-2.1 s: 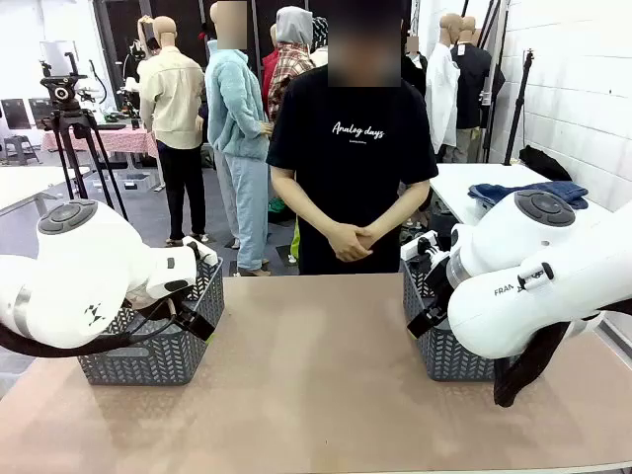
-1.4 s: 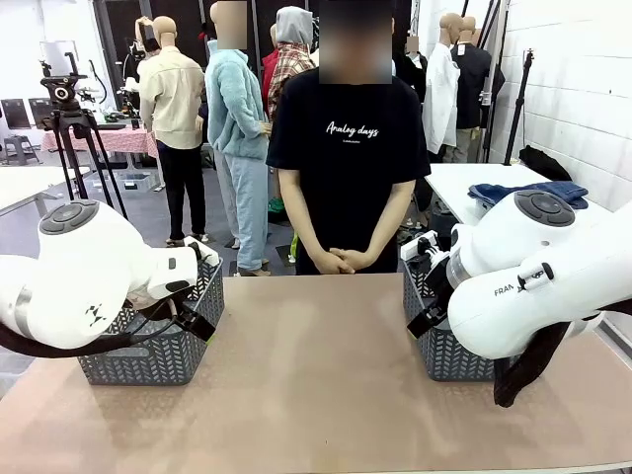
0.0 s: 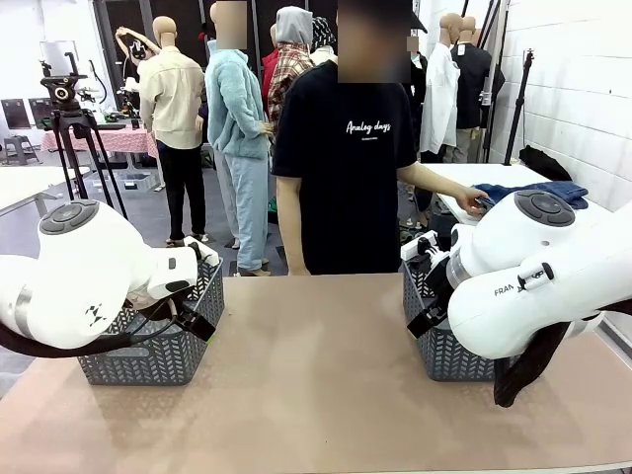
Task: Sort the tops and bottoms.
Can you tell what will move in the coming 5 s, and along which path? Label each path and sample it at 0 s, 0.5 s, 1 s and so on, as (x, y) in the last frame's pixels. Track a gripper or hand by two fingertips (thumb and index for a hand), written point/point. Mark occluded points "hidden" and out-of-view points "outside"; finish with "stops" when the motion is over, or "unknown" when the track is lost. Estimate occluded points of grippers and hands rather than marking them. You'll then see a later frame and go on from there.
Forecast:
white plastic basket: (521, 208) (504, 196) (476, 182) (410, 171) (353, 197) (326, 209) (299, 221) (305, 288) (298, 294) (288, 285) (286, 162)
light blue denim shorts: hidden hidden hidden (411, 179) (352, 205) (327, 216) (301, 227) (304, 300) (302, 320) (300, 327) (299, 329)
dark blue denim garment: (528, 196) (510, 182) (482, 166) (414, 150) (359, 179) (350, 199) (341, 219) (318, 313) (314, 332) stops
green shirt: hidden hidden hidden hidden (352, 198) (334, 213) (316, 229) (309, 309) (308, 327) stops
white garment with black trim: hidden hidden hidden (410, 160) (348, 189) (335, 203) (323, 217) hidden hidden (310, 325) (310, 325)
hand on the left: (308, 280)/(303, 294) (349, 263)/(345, 277) (386, 231)/(388, 248) (387, 164)/(404, 195) (301, 177)/(315, 210) (280, 173)/(291, 206) (259, 169)/(267, 202) (304, 216)/(312, 234) (302, 214)/(304, 228) (289, 201)/(284, 213) (261, 89)/(258, 95)
hand on the right: (488, 197)/(484, 210) (470, 180)/(465, 194) (456, 167)/(449, 182) outside (408, 177)/(400, 207) (372, 181)/(364, 207) (336, 184)/(328, 207) (340, 271)/(339, 296) (341, 286)/(348, 314) (342, 282)/(355, 313) (351, 204)/(375, 249)
robot's left gripper: (209, 339)/(179, 319) (209, 339)/(179, 319) (209, 339)/(179, 319) (209, 339)/(179, 319) (211, 330)/(181, 310) (198, 288)/(165, 270) (182, 261)/(147, 243) stops
robot's right gripper: (444, 312)/(413, 334) (444, 312)/(413, 334) (444, 312)/(413, 334) (444, 312)/(413, 334) (445, 296)/(413, 318) (460, 250)/(427, 269) (473, 228)/(440, 244) stops

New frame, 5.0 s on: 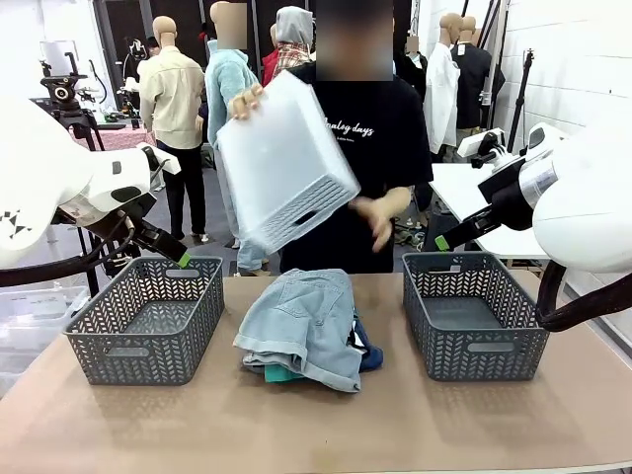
white plastic basket: (286, 162) (377, 176) hidden hidden hidden hidden hidden hidden hidden hidden hidden
hand on the left: (261, 89)/(258, 95) (369, 138)/(375, 142) (391, 203)/(390, 211) (330, 262)/(323, 274) (293, 272)/(285, 285) (292, 268)/(284, 281) (291, 264)/(284, 277) (292, 269)/(286, 280) (292, 266)/(286, 279) (290, 266)/(284, 278) (287, 265)/(281, 277)
hand on the right: (351, 204)/(375, 249) (417, 168)/(423, 195) (479, 173)/(482, 187) (500, 177)/(506, 188) (479, 196)/(485, 208) (443, 229)/(447, 241) (406, 261)/(409, 275) (399, 268)/(402, 281) stops

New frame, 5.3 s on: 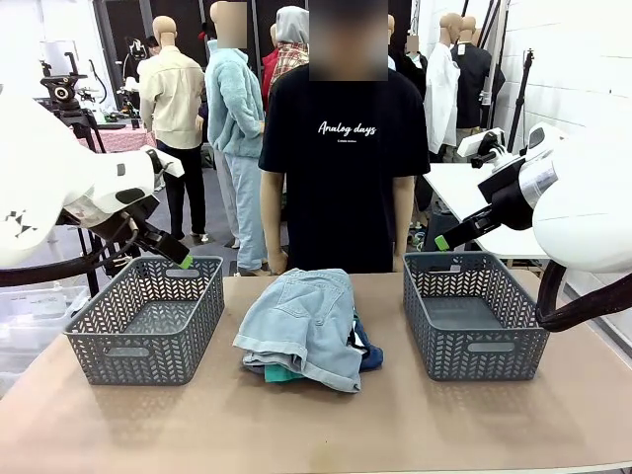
light blue denim shorts: (299, 329) (299, 329) (299, 329) (299, 329) (300, 329) (301, 329) (301, 325) (298, 301) (295, 277) (294, 261) (295, 251)
hand on the left: (285, 265)/(279, 276) (280, 265)/(275, 276) outside outside outside outside outside outside outside outside (267, 277)/(261, 289)
hand on the right: (394, 268)/(397, 281) (391, 268)/(394, 281) outside outside outside outside outside outside outside outside (376, 275)/(379, 286)
robot's left gripper: (187, 264)/(153, 246) (260, 284)/(230, 265) (293, 307)/(264, 290) (303, 313)/(272, 294) (311, 319)/(280, 300) (311, 325)/(285, 311) (302, 321)/(290, 315) (299, 310)/(294, 307) (294, 242)/(289, 240) (295, 241)/(290, 238) (297, 218)/(291, 215)

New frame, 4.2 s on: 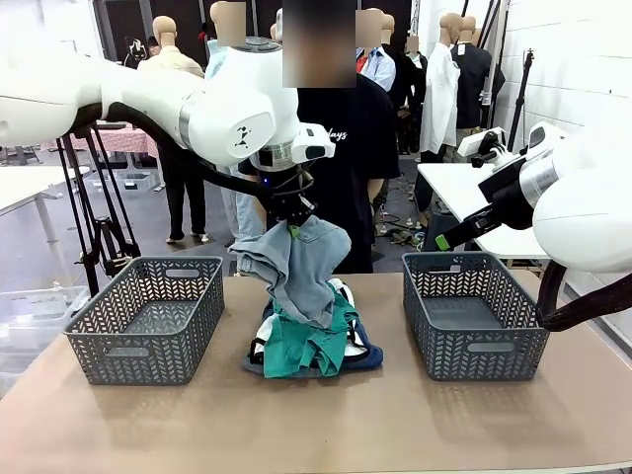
light blue denim shorts: (293, 268) (295, 257) (297, 242) (301, 218) (302, 222) (302, 222) (302, 222) (302, 222) (316, 222) (351, 223) (385, 223)
hand on the left: outside outside (267, 277)/(261, 289) (267, 277)/(261, 289) (267, 277)/(260, 289) (264, 277)/(258, 289) (263, 277)/(257, 289) (264, 277)/(257, 289) (268, 277)/(262, 289) (278, 275)/(272, 287) (288, 274)/(281, 286)
hand on the right: outside outside (375, 275)/(379, 286) (373, 275)/(377, 286) (374, 275)/(378, 286) (418, 249)/(433, 262) (461, 186)/(470, 201) (459, 194)/(469, 211) (461, 199)/(471, 217) (467, 199)/(477, 219) (473, 200)/(483, 220)
robot's left gripper: (294, 235)/(289, 232) (296, 242)/(291, 239) (299, 197)/(294, 195) (303, 184)/(298, 181) (304, 188)/(298, 186) (304, 188)/(298, 186) (304, 188)/(298, 186) (304, 188)/(298, 186) (304, 188)/(298, 186) (304, 188)/(299, 185) (353, 178)/(347, 176)
robot's right gripper: (475, 226)/(440, 243) (475, 226)/(440, 243) (475, 226)/(441, 243) (475, 226)/(440, 243) (475, 226)/(440, 243) (475, 226)/(440, 243) (475, 226)/(440, 243) (475, 226)/(440, 243) (477, 225)/(443, 242) (561, 210)/(519, 226) (567, 212)/(525, 228)

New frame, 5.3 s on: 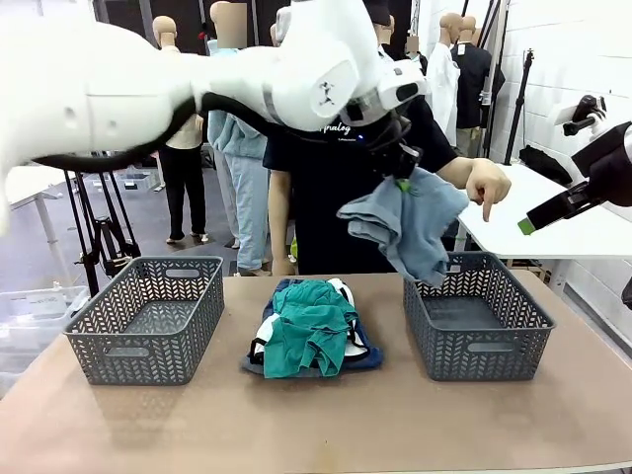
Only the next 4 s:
light blue denim shorts: (406, 223) (438, 243) (445, 250) (453, 266) (467, 290) (469, 302) (468, 311) stops
hand on the right: (477, 200)/(486, 221) (484, 193)/(493, 210) (444, 212)/(451, 227) (412, 240)/(417, 255) (413, 259)/(416, 274) stops
robot's left gripper: (402, 186)/(396, 185) (440, 209)/(435, 207) (443, 214)/(438, 213) (452, 235)/(447, 233) (477, 259)/(471, 257) (477, 260)/(462, 256) (464, 226)/(436, 219) (481, 236)/(446, 227) (478, 234)/(444, 226)

